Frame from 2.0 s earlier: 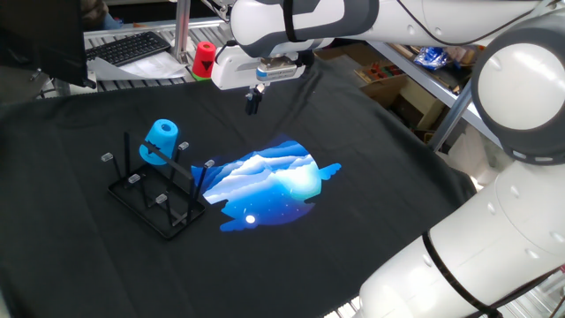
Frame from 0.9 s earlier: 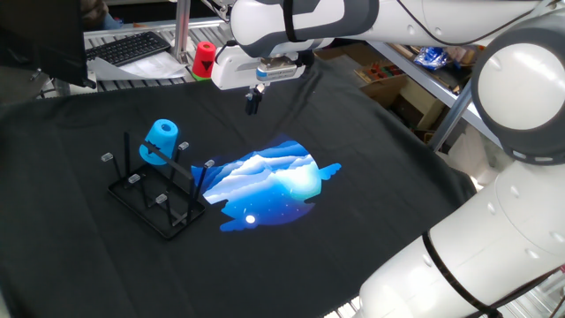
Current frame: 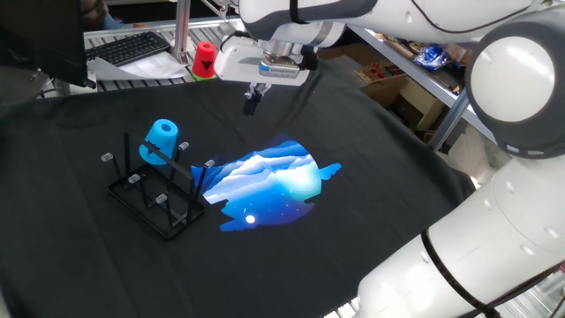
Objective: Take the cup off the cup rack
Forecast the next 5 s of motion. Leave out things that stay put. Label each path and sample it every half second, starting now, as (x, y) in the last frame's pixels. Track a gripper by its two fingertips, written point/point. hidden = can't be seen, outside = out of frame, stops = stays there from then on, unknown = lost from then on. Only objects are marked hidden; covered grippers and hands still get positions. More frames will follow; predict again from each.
gripper: (247, 115)/(247, 115) (243, 114)/(243, 114) (233, 108)/(233, 108) (224, 98)/(224, 98) (222, 95)/(222, 95) stops

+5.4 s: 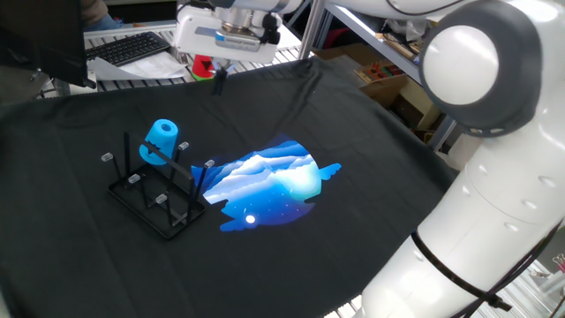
gripper: (212, 95)/(212, 95) (199, 96)/(199, 96) (187, 104)/(187, 104) (172, 117)/(172, 117) (169, 119)/(169, 119) (170, 122)/(170, 122) (170, 122)/(170, 122) (170, 122)/(170, 122) (170, 122)/(170, 122) (185, 129)/(148, 125) (182, 131)/(146, 127)

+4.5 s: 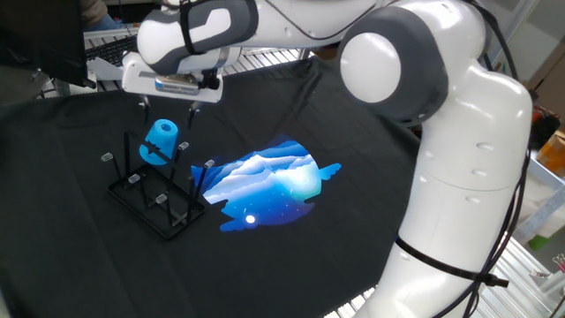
blue plastic cup: (160, 142) (160, 142) (160, 142) (160, 142) (160, 142) (159, 142) (158, 142) (158, 142) (164, 134) (173, 119) (182, 105)
gripper: (185, 128)/(148, 125) (182, 131)/(146, 127) (182, 132)/(145, 129) (181, 133)/(144, 130) (181, 135)/(144, 132) (181, 135)/(144, 132) (181, 135)/(144, 132) (181, 135)/(144, 132) (174, 134)/(152, 132) (180, 115)/(157, 112) (193, 97)/(170, 94)

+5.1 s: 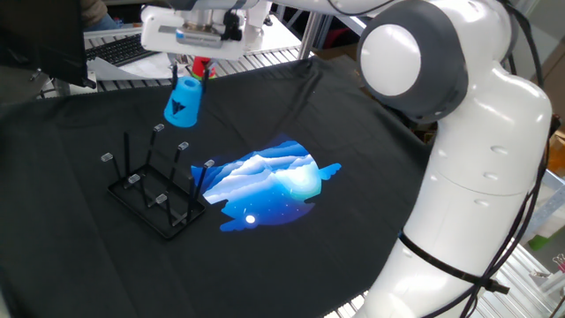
blue plastic cup: (184, 102) (193, 104) (202, 106) (205, 114) (207, 125) (205, 132) (203, 140) (201, 144) (201, 145) (201, 145) (202, 150)
gripper: (200, 91)/(177, 89) (211, 89)/(188, 89) (219, 93)/(197, 95) (222, 108)/(202, 110) (222, 115)/(202, 116) (218, 125)/(199, 127) (217, 131)/(198, 134) (216, 134)/(197, 137) stops

